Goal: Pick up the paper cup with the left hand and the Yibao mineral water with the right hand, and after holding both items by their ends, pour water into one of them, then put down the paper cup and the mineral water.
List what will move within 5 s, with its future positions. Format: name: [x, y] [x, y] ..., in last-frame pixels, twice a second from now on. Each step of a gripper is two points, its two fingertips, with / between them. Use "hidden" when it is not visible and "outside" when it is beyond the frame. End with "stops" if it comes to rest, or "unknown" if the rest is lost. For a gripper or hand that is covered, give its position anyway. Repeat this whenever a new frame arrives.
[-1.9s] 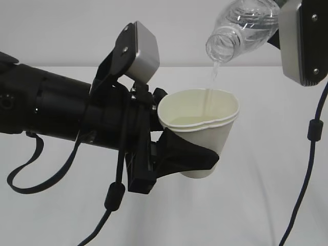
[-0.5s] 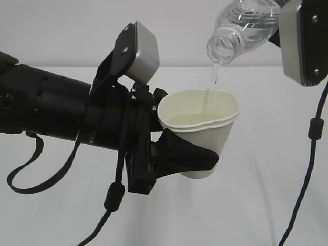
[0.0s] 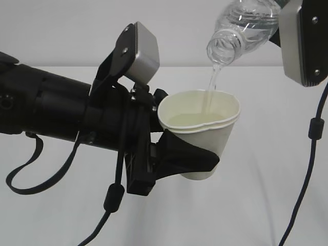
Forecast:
clear water bottle with green label: [256, 21] [255, 13] [255, 13] [255, 13] [254, 12] [251, 8] [248, 3] [248, 0] [250, 0] [252, 0] [254, 0]
robot's right gripper: [247, 24]/outside [247, 17]/outside [247, 18]/outside [244, 20]/outside [241, 22]/outside [240, 23]/outside [238, 23]/outside [236, 14]/outside outside outside outside

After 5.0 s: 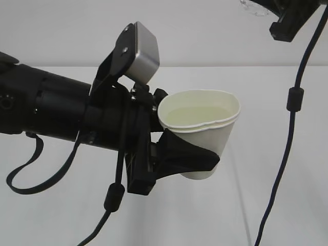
clear water bottle with green label: [254, 0] [257, 0] [262, 0] [270, 0] [273, 0] [270, 0] [288, 0] [295, 1] [296, 3] [296, 10] [295, 18]
robot's right gripper: outside outside outside outside outside [256, 1]/outside outside [269, 9]/[287, 1] [281, 6]/outside [269, 19]/[286, 13] [274, 27]/[291, 21]

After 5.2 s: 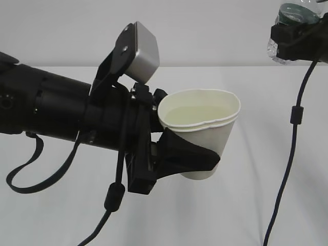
clear water bottle with green label: [295, 20] [301, 29] [306, 36] [307, 39] [306, 46] [301, 54] [296, 62] [291, 69] [285, 76] [280, 80] [276, 83]
robot's left gripper: [204, 131]/[214, 157] [205, 132]/[214, 158] [205, 132]/[215, 159] [205, 132]/[215, 158] [205, 132]/[215, 158] [205, 132]/[215, 158] [207, 130]/[217, 155] [207, 129]/[218, 154] [205, 126]/[216, 150] stops
robot's right gripper: [276, 32]/[293, 27] [283, 41]/[300, 37] [288, 48]/[306, 44] [290, 48]/[308, 44] [288, 55]/[306, 51] [283, 64]/[300, 62] [278, 74]/[295, 72] [272, 82]/[288, 80] [268, 91]/[283, 88] [263, 91]/[277, 89] [257, 96]/[271, 94]

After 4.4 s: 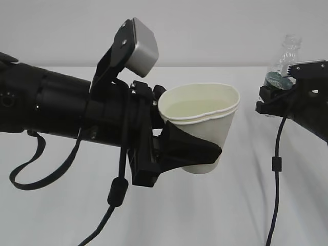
clear water bottle with green label: [280, 79] [277, 82] [274, 85] [271, 88] [271, 90] [268, 94] stops
robot's right gripper: [264, 91]/[278, 89] [258, 95]/[272, 93] [257, 95]/[270, 93] [256, 97]/[270, 95] [255, 101]/[269, 100] [254, 105]/[267, 103] [254, 104]/[268, 102] [253, 104]/[269, 102] [250, 105]/[272, 102] [249, 108]/[272, 105] [251, 105]/[274, 101]

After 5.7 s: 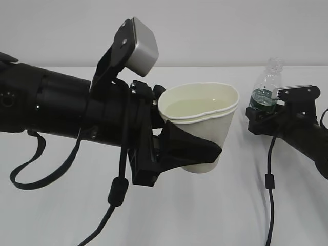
white paper cup: [199, 126] [199, 126] [196, 123] [187, 117] [182, 122] [154, 106] [135, 104] [132, 99] [126, 94] [117, 93] [110, 97]
robot's left gripper: [204, 125]/[215, 149] [204, 125]/[215, 149] [204, 125]/[215, 149] [192, 118]/[205, 139] [182, 122]/[195, 140] [155, 108]/[169, 121] [136, 106]/[150, 115] [137, 101]/[151, 109] [128, 94]/[142, 102] [117, 95]/[131, 102] [109, 99]/[123, 105]
robot's right gripper: [249, 112]/[272, 109] [257, 105]/[282, 101] [266, 96]/[293, 92] [270, 91]/[298, 86] [272, 88]/[300, 84] [273, 88]/[301, 83] [272, 90]/[301, 85] [272, 92]/[300, 88] [272, 94]/[300, 90] stops

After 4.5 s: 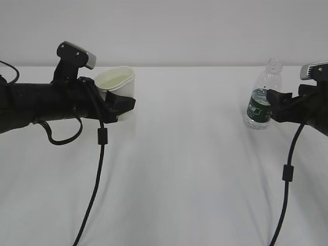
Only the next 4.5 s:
white paper cup: [117, 93] [110, 97] [91, 96] [81, 95] [73, 99] [71, 107] [72, 110] [74, 110] [75, 110] [76, 111]
robot's left gripper: [117, 96]/[130, 103] [109, 99]/[122, 105] [90, 100]/[104, 104] [82, 100]/[96, 103] [69, 101]/[84, 103] [70, 110]/[84, 112] [71, 113]/[86, 116] [72, 113]/[86, 116] [72, 108]/[90, 113] [72, 109]/[90, 114]

